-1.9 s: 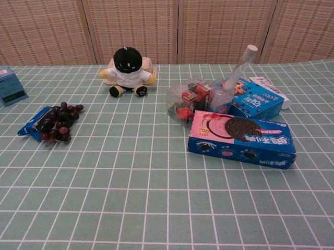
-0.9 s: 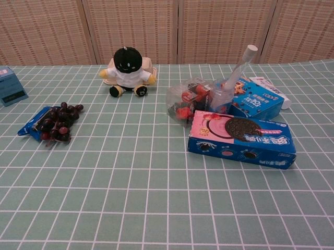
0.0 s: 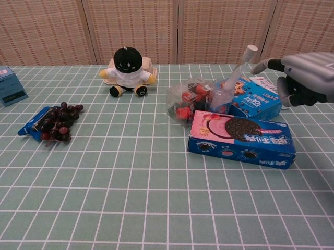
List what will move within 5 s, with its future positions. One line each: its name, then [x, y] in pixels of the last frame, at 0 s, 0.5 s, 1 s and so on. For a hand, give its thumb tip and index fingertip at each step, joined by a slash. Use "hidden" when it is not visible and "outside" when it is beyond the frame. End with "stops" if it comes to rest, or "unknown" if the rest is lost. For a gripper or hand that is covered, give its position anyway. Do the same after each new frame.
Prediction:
clear test tube with white stopper: [233, 78] [230, 78] [222, 79] [222, 79] [224, 79] [224, 79] [224, 79] [224, 80] [224, 79] [221, 68] [220, 47]
right robot hand: [281, 79]/[253, 72] [262, 82]/[237, 75] [252, 78]/[227, 72] [250, 81]/[230, 57] [245, 92]/[236, 54] [228, 89]/[229, 64] [220, 89]/[219, 71] [221, 84]/[221, 73] [220, 84]/[221, 72] [219, 71]/[220, 59] [219, 46]/[219, 33]

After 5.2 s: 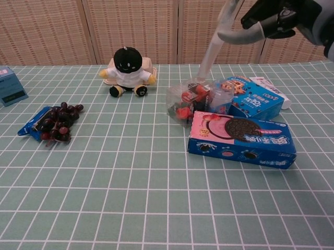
clear test tube with white stopper: [219, 36] [215, 43] [225, 66] [217, 59] [220, 67] [221, 62] [221, 66] [218, 62] [221, 64] [225, 70] [220, 57]
right robot hand: [219, 34]/[220, 20] [215, 41]/[214, 30] [221, 70]/[220, 55] [214, 64]/[212, 52] [217, 74]/[216, 60] [218, 69]/[216, 56] [219, 70]/[216, 58] [216, 66]/[213, 55] [218, 71]/[216, 58] [222, 76]/[220, 62] [219, 59]/[217, 47]

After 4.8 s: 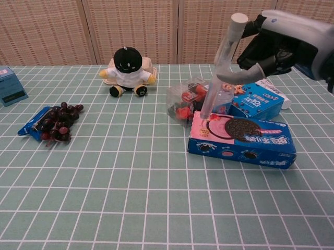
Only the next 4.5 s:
clear test tube with white stopper: [221, 68] [219, 40] [237, 30] [242, 36] [237, 51] [233, 68] [233, 73] stops
right robot hand: [218, 76]/[216, 63] [221, 34]/[219, 24] [235, 28]/[235, 17] [239, 34]/[240, 25] [235, 52]/[237, 43] [230, 72]/[231, 64] [231, 77]/[228, 67] [238, 75]/[234, 53] [279, 65]/[272, 24] outside

